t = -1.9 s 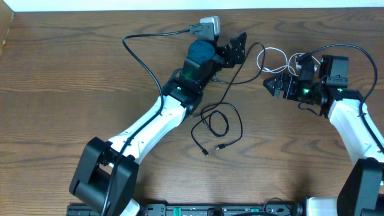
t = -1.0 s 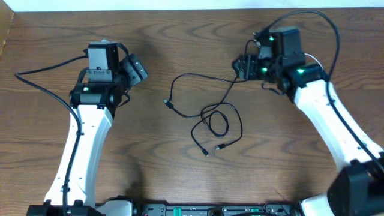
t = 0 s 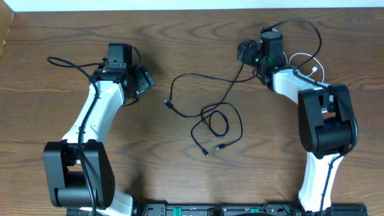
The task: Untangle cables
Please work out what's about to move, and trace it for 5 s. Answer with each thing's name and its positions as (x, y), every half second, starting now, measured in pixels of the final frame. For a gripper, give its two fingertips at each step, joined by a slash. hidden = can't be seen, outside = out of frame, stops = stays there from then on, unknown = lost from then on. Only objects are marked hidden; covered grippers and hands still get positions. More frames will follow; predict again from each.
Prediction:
long black cable: (215, 81) (215, 81) (215, 79) (241, 48) (287, 50) (299, 72) (313, 100) stops
robot's left gripper: (127, 94)/(149, 81) (127, 94)/(149, 81) (127, 94)/(149, 81) (127, 94)/(149, 81) (127, 94)/(149, 81) (127, 94)/(149, 81) (128, 94)/(149, 81) (154, 87)/(155, 87) (196, 102)/(199, 102) (208, 110)/(215, 112) (211, 114)/(217, 116)
robot's right gripper: (240, 46)/(256, 52) (238, 44)/(251, 49) (241, 40)/(241, 40) outside outside (330, 69)/(330, 69) (327, 97)/(352, 118) (306, 103)/(312, 105) (275, 99)/(285, 101) stops

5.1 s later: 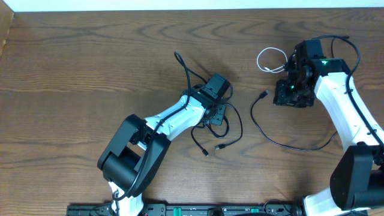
short coiled black cable: (217, 127) (220, 123) (223, 119) (224, 117) (224, 117) (223, 117) (223, 116) (213, 108) (211, 92) (217, 75) (229, 99)
robot's left gripper: (211, 115)/(217, 116) (215, 116)/(216, 116) (222, 92)/(223, 92) (207, 86)/(208, 86) (153, 85)/(164, 83) (139, 89)/(157, 85) (139, 89)/(158, 84) (135, 90)/(163, 83) stops
robot's right gripper: (274, 101)/(285, 102) (274, 102)/(285, 103) (251, 100)/(260, 100) (240, 97)/(249, 95) (216, 108)/(228, 102) (211, 127)/(219, 123) (215, 125)/(221, 122) (211, 111)/(211, 111) (203, 54)/(203, 54) (219, 39)/(219, 39) (228, 55)/(236, 53)

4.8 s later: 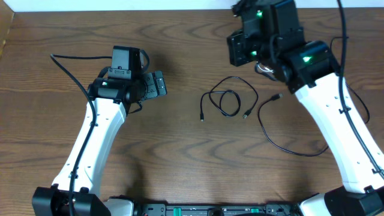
short coiled black cable: (229, 99) (229, 99) (229, 99) (228, 99) (217, 99) (212, 101) (212, 101) (212, 101) (215, 102) stops
robot's right gripper: (229, 41)/(229, 41) (227, 74)/(240, 71) (224, 93)/(235, 87) (228, 97)/(233, 94) (220, 103)/(221, 103) (211, 101)/(219, 100) (215, 98)/(222, 95) (209, 106)/(213, 103) (210, 104)/(216, 99) (211, 98)/(216, 94) (215, 98)/(220, 92)

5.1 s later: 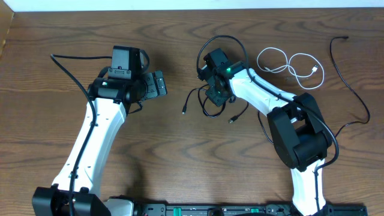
short coiled black cable: (215, 102) (215, 97) (228, 93) (237, 91) (237, 91) (247, 90) (294, 79) (317, 100) (320, 106) stops
robot's right gripper: (214, 98)/(221, 92) (217, 94)/(217, 94) (250, 65)/(250, 65) (247, 83)/(260, 77) (223, 107)/(233, 96) (225, 96)/(225, 96) (283, 68)/(283, 68) (297, 72)/(330, 69) (289, 72)/(323, 70) stops

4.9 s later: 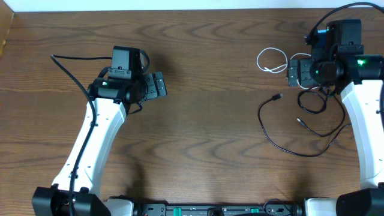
robot's left gripper: (135, 91)/(163, 84) (141, 83)/(167, 78) (137, 108)/(163, 106) (132, 126)/(158, 124) (124, 123)/(151, 122) stops
robot's right gripper: (288, 72)/(322, 70) (288, 72)/(322, 70) (288, 72)/(322, 70) (288, 73)/(321, 70) (287, 73)/(321, 70) (287, 73)/(321, 70) (287, 73)/(321, 70) (287, 73)/(321, 70) (315, 74)/(362, 70) (333, 143)/outside (312, 155)/(358, 153)

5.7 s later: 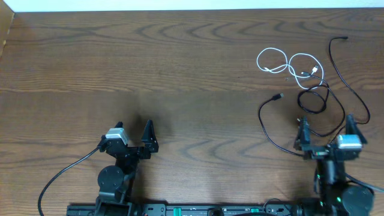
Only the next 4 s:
robot's right gripper: (301, 115)/(342, 113) (287, 121)/(322, 119) stops

